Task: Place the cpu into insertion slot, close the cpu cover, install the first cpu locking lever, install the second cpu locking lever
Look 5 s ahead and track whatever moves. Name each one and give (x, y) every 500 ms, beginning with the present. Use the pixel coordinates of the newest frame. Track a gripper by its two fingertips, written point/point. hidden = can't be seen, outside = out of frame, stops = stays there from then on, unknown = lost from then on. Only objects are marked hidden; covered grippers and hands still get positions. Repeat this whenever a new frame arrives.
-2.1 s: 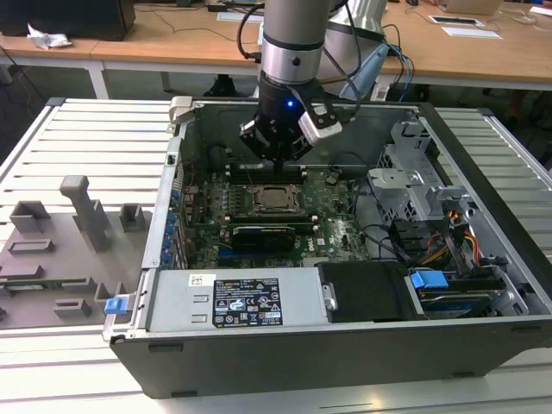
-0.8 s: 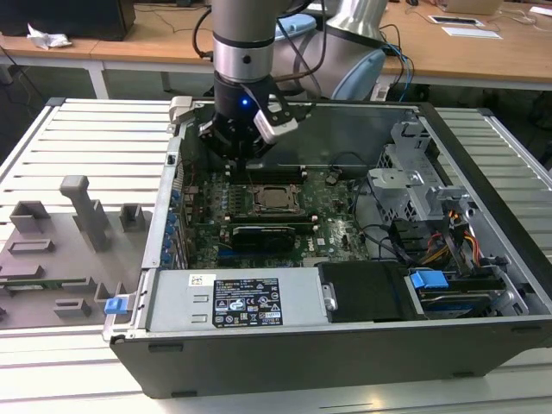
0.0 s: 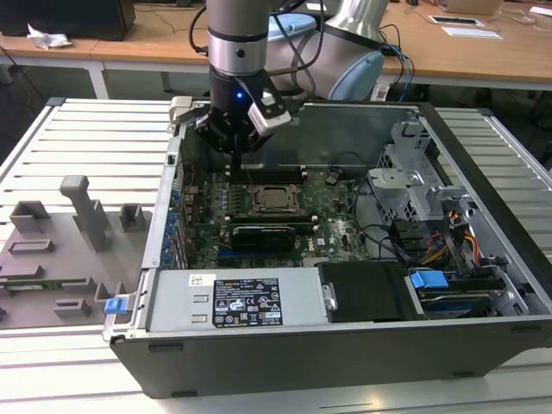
first metal cpu locking lever: (248, 173) (248, 173) (249, 173) (251, 173) (259, 174) (266, 174) (267, 174) (267, 174) (267, 175) stops
gripper: (237, 171)/(236, 171) (237, 169)/(236, 169) (237, 166)/(237, 166) (243, 165)/(243, 165) (250, 165)/(250, 165) (266, 164)/(265, 164) (267, 162)/(266, 162) (267, 165)/(267, 165) (271, 167)/(270, 167) (274, 169)/(274, 169) (276, 172)/(276, 172)

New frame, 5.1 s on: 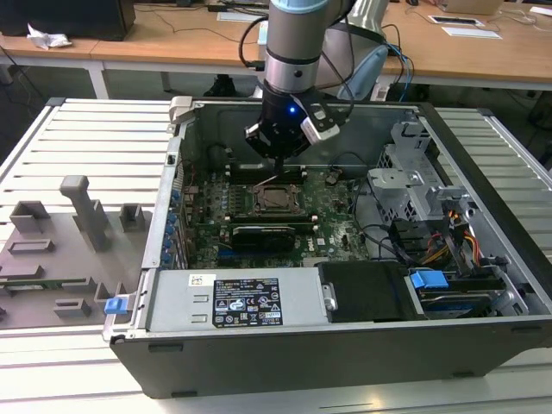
gripper: (277, 173)/(277, 173) (282, 176)/(282, 176) (282, 178)/(282, 178) (283, 180)/(282, 180) (283, 182)/(283, 182) stops

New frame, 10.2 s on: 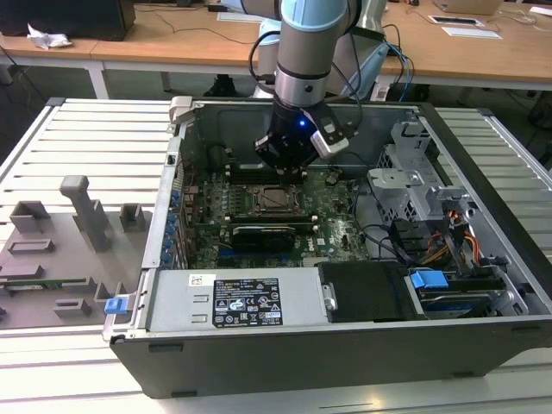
gripper: (286, 183)/(285, 183) (286, 184)/(285, 184) (286, 186)/(286, 186) (286, 187)/(286, 187) (287, 180)/(287, 180) (288, 178)/(288, 178) (288, 182)/(287, 182) (286, 184)/(286, 184) (287, 187)/(286, 187) (287, 191)/(287, 191) (288, 197)/(287, 197)

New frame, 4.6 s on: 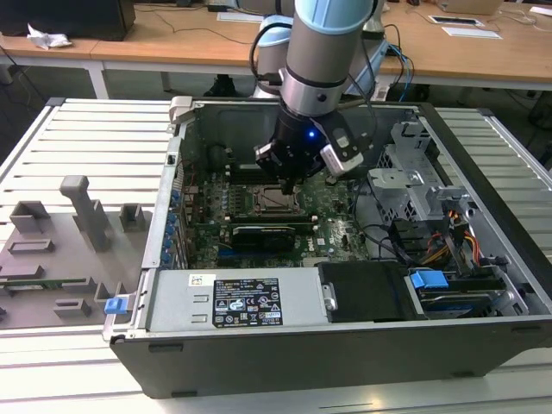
gripper: (287, 192)/(287, 192) (288, 197)/(287, 197) (288, 201)/(288, 201) (280, 202)/(280, 202) (274, 204)/(273, 204) (272, 204)/(272, 204) (271, 206)/(271, 206) (266, 206)/(265, 206) (263, 210)/(263, 210) stops

